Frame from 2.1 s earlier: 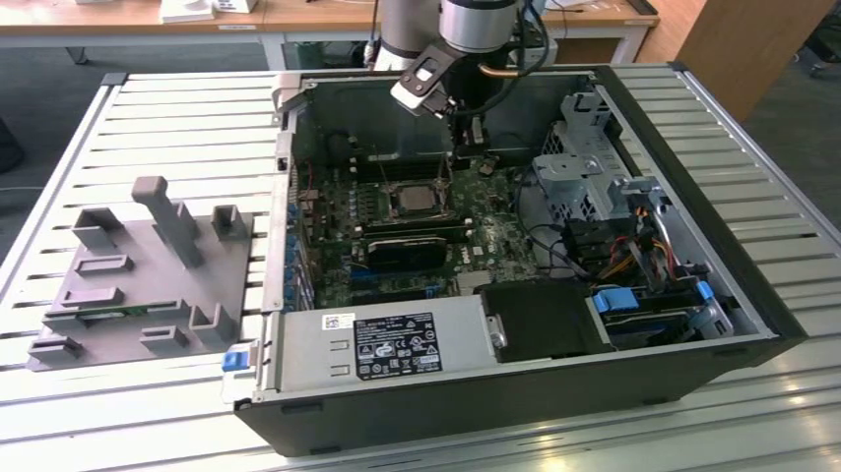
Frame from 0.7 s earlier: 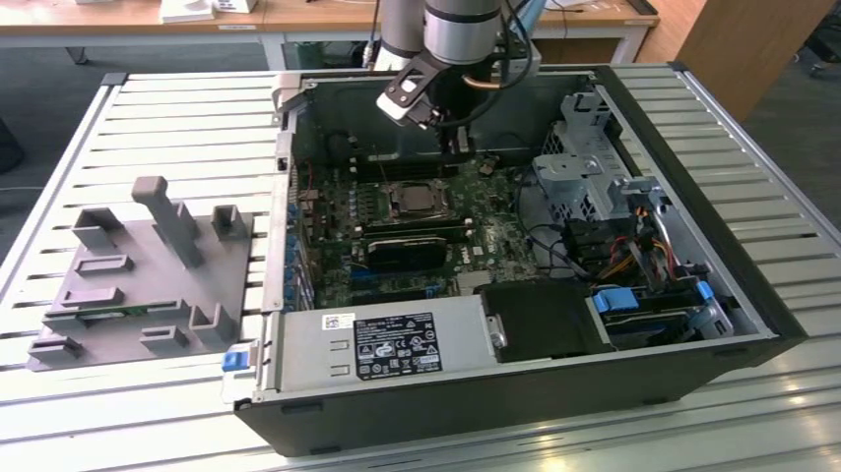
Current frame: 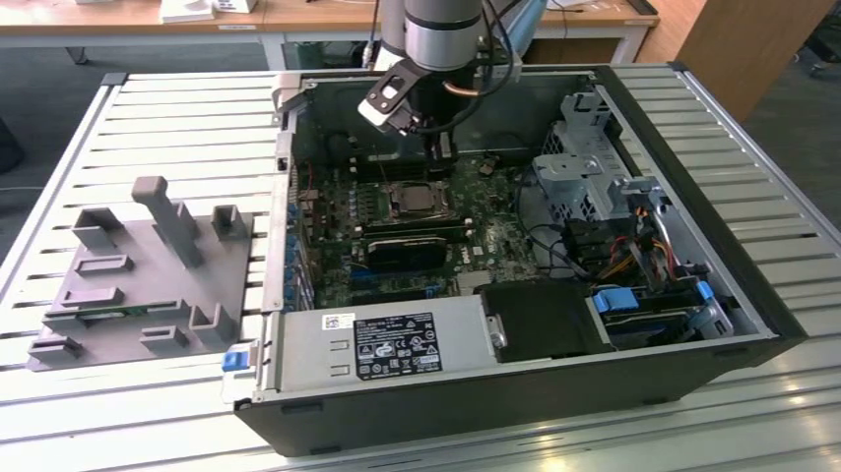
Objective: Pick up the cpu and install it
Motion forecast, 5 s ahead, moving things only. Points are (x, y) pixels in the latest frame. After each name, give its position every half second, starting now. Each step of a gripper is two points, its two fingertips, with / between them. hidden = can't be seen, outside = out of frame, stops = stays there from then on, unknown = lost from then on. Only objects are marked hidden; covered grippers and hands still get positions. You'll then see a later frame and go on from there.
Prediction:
metal CPU socket lever: (435, 169) (432, 170) (428, 171) (425, 173) (422, 176) (420, 179) stops
gripper: (435, 188)/(435, 187) (428, 189)/(428, 189) (425, 190)/(425, 190) (420, 194)/(420, 194) (408, 197)/(408, 197) stops

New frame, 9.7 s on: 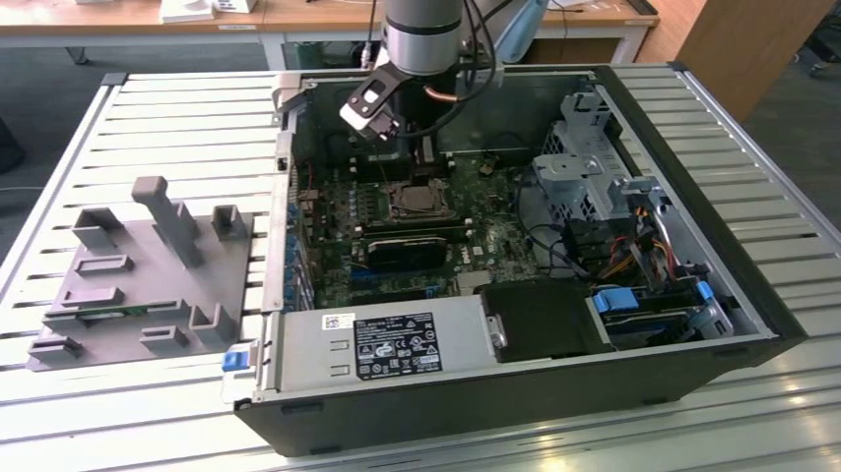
gripper: (420, 192)/(420, 192) (420, 191)/(420, 190) (420, 187)/(420, 187) (420, 183)/(420, 182) (421, 177)/(421, 176) (421, 171)/(421, 171) stops

